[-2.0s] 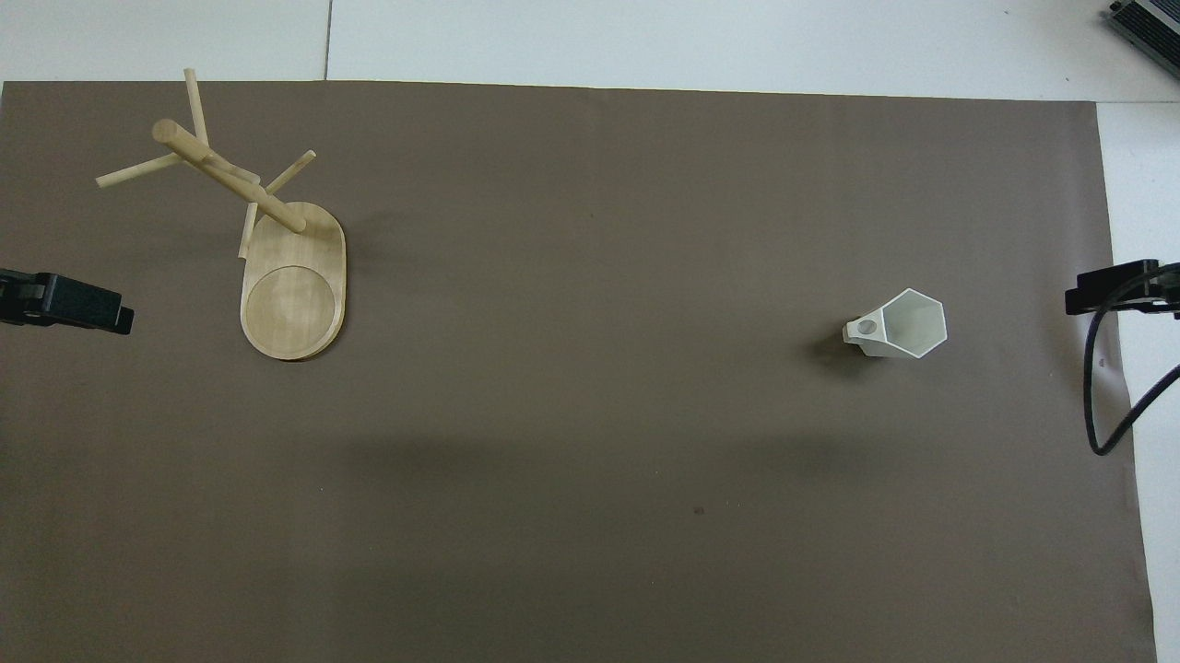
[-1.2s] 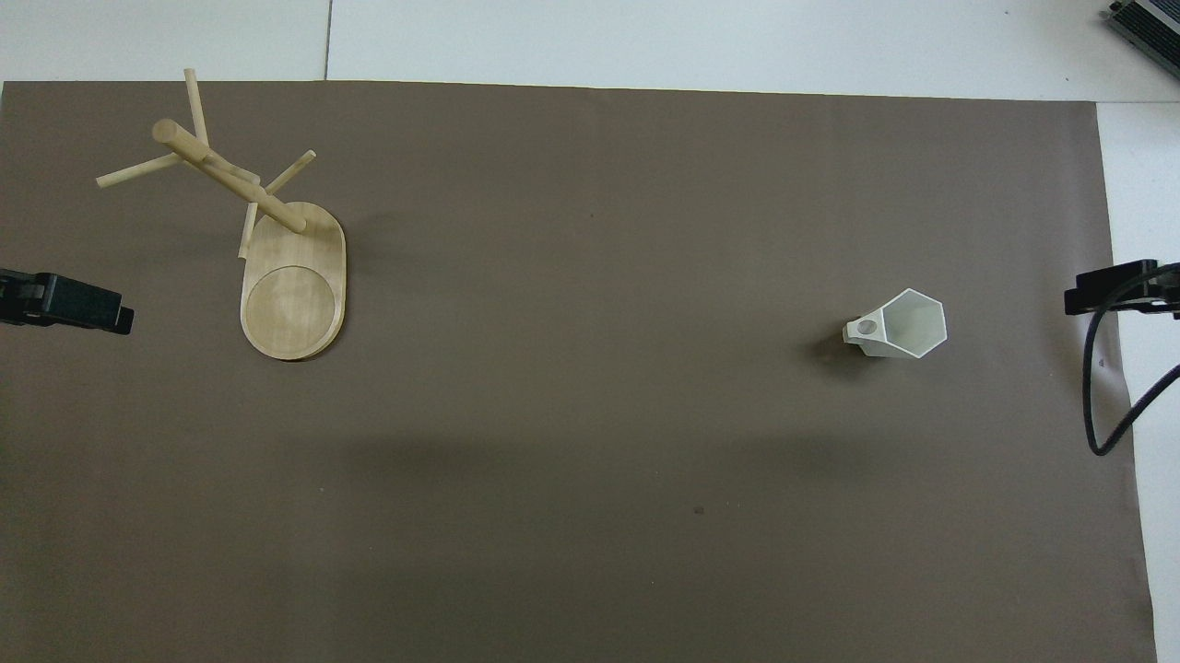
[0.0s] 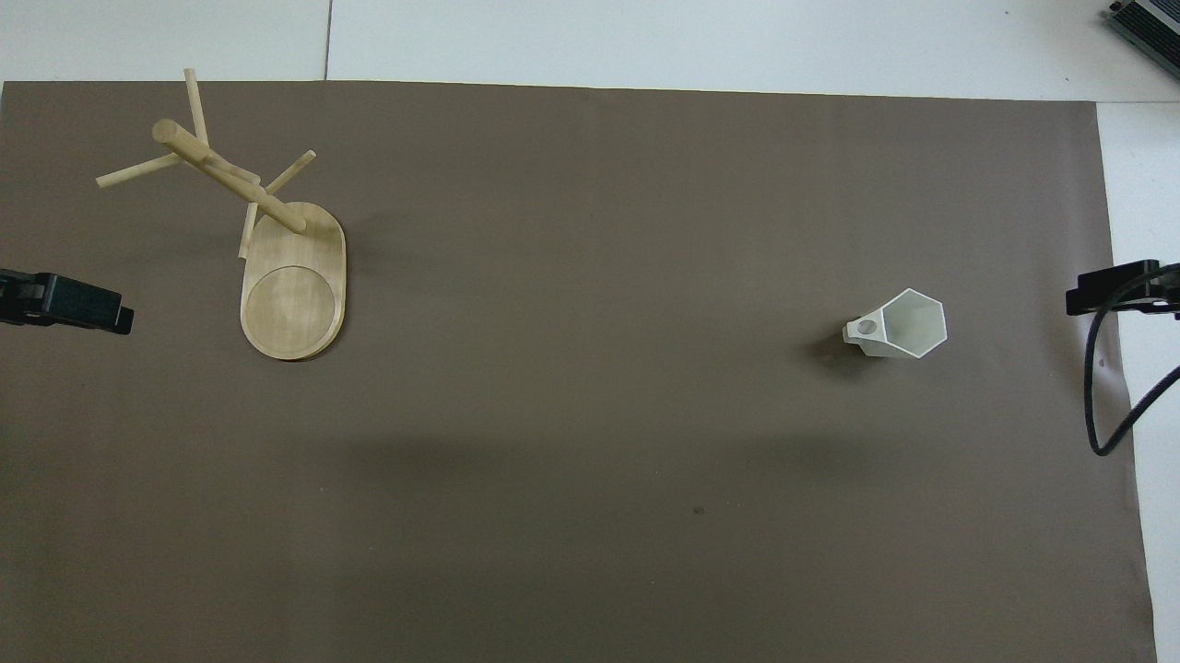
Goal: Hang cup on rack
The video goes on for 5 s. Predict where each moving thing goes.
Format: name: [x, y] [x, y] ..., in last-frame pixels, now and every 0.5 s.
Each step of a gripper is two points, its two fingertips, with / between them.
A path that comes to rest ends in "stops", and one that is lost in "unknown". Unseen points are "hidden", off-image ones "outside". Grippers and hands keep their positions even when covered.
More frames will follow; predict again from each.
robot's right gripper: [1178, 306]/[1075, 302] [1178, 307]/[1074, 303] [1136, 313]/[1040, 309] [1092, 310]/[1005, 307] [1043, 303]/[965, 300] [1003, 308]/[931, 306] [987, 326]/[918, 325] [986, 328]/[918, 328] [978, 324]/[929, 324] [967, 323]/[936, 323] [952, 323]/[945, 324]

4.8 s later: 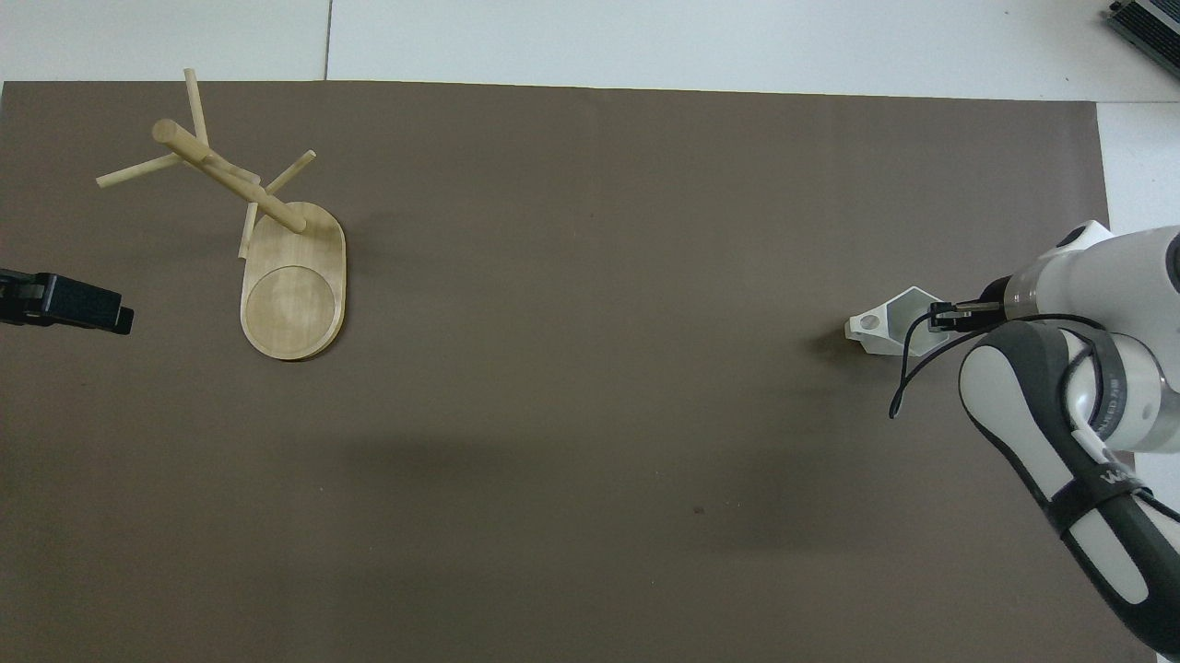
white faceted cup: [900, 322] [904, 322] [908, 321] [927, 313] [987, 302] [984, 314] [952, 320] [861, 313] [762, 302] [648, 293] [546, 300]
robot's left gripper: [119, 320]/[18, 312] [119, 320]/[18, 312] [119, 320]/[18, 312] [119, 320]/[18, 312] [119, 320]/[18, 312] [100, 315]/outside [97, 314]/outside [151, 361]/[45, 375] [293, 397]/[203, 453] [355, 367]/[301, 464] [395, 312]/[385, 423]
robot's right gripper: [960, 323]/[938, 323] [949, 323]/[946, 323] [952, 319]/[949, 319] [985, 308]/[983, 308] [1042, 301]/[1039, 301] [1083, 311]/[1079, 311] [1001, 325]/[998, 324] [906, 321]/[903, 320] [799, 318]/[796, 316] [693, 315]/[690, 313] [581, 326]/[578, 324]

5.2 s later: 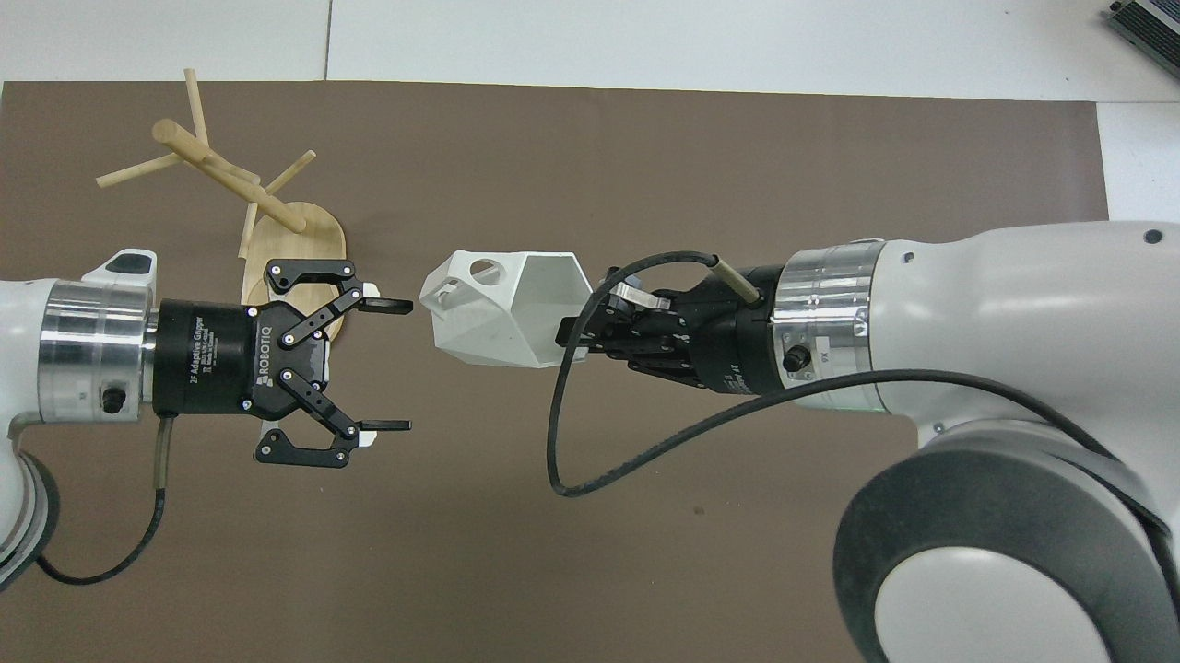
white faceted cup: [507, 308] [498, 319] [488, 332] [493, 335] [498, 334] [501, 335] [465, 331] [410, 310] [342, 266] [313, 233] [309, 214]
robot's left gripper: [408, 310]/[405, 420] [402, 276]/[414, 383] [445, 287]/[457, 394] [460, 302]/[468, 386] [465, 307]/[472, 388] [466, 309]/[473, 388] [418, 310]/[428, 382] [348, 304]/[371, 361] [287, 279]/[323, 322] [273, 255]/[317, 287] [269, 238]/[316, 265]
robot's right gripper: [571, 336]/[568, 334] [563, 346]/[560, 344] [552, 357]/[549, 355] [556, 357]/[553, 356] [561, 361]/[552, 356] [593, 378]/[528, 338] [601, 376]/[526, 338] [637, 351]/[557, 339] [710, 305]/[630, 325] [809, 261]/[738, 311] [905, 230]/[836, 281]

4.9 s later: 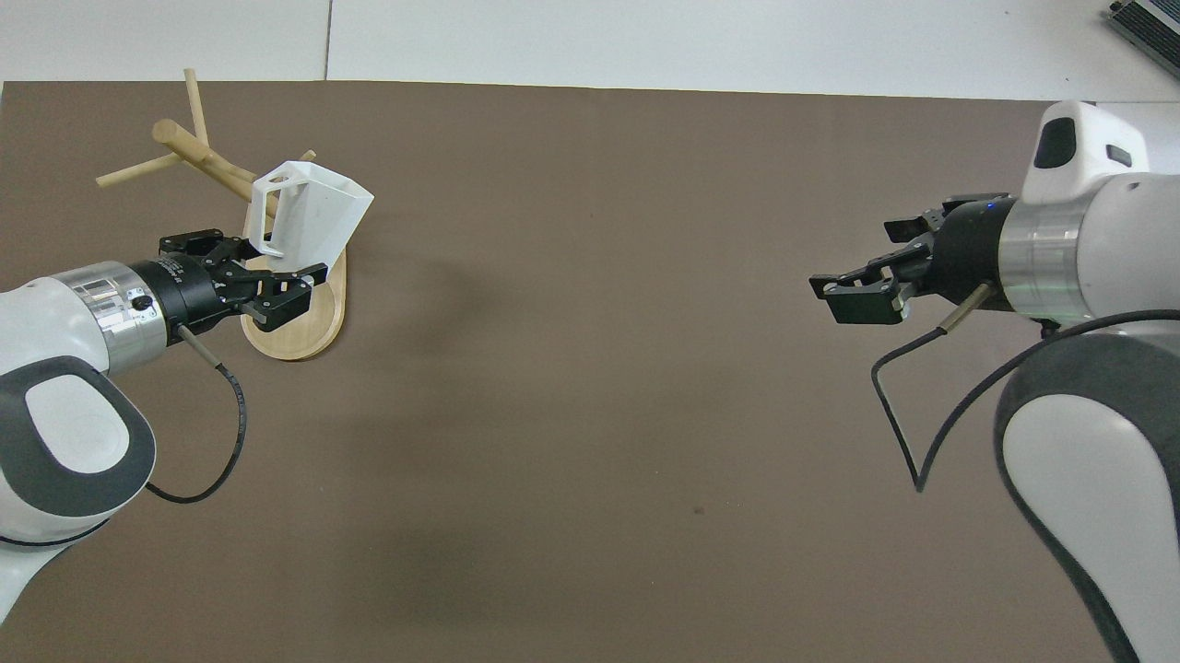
white faceted cup: [310, 215] [302, 208] [287, 201] [277, 196] [272, 194] [265, 183] stops
robot's left gripper: [272, 240]/[318, 268] [264, 234]/[311, 259] [253, 231]/[302, 249] [247, 228]/[295, 241] [241, 227]/[290, 238] [197, 212]/[266, 226] [164, 208]/[236, 246] [140, 203]/[199, 275] [159, 198]/[167, 289] [195, 233]/[147, 302] [199, 296]/[115, 321]
robot's right gripper: [891, 233]/[822, 284] [967, 225]/[894, 273] [1014, 253]/[935, 290] [1043, 284]/[959, 309] [1089, 308]/[999, 329] [1120, 314]/[1026, 334] [1155, 323]/[1058, 340] outside/[1109, 334] outside/[1119, 322] outside/[1107, 318] outside/[1105, 316]

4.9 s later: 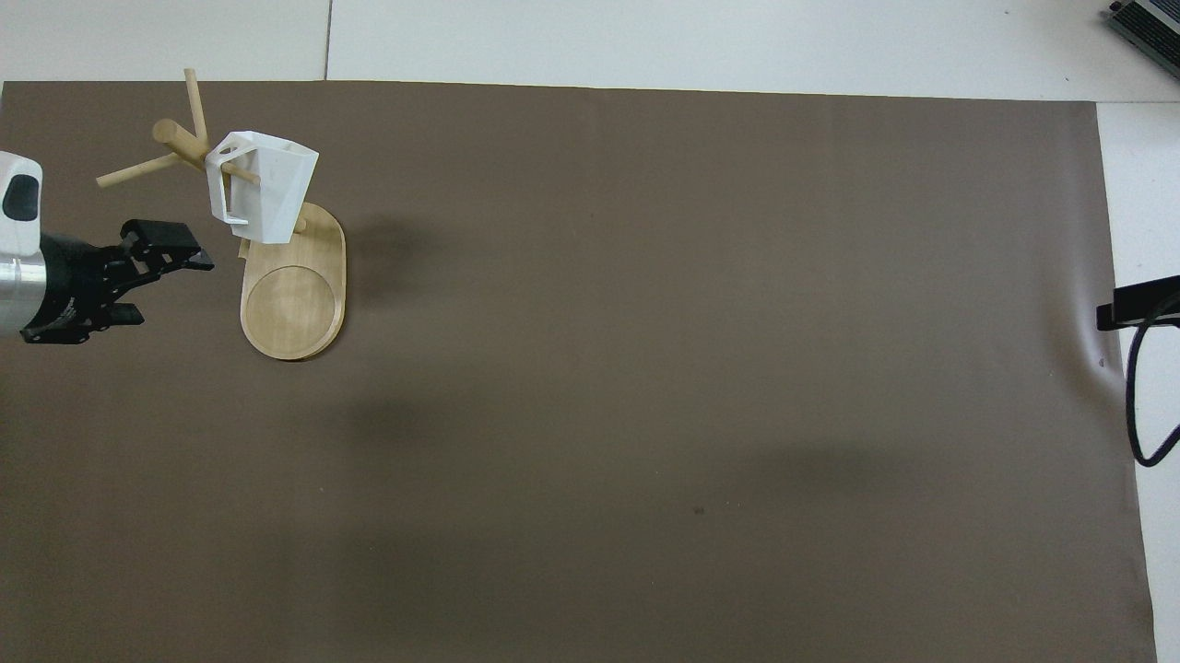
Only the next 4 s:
robot's left gripper: [198, 288]/[118, 319] [189, 331]/[97, 328] [153, 311]/[54, 307] [128, 306]/[24, 302] [142, 307]/[38, 300] [134, 306]/[30, 300] [134, 308]/[31, 302] [128, 318]/[25, 314] [134, 332]/[30, 326]

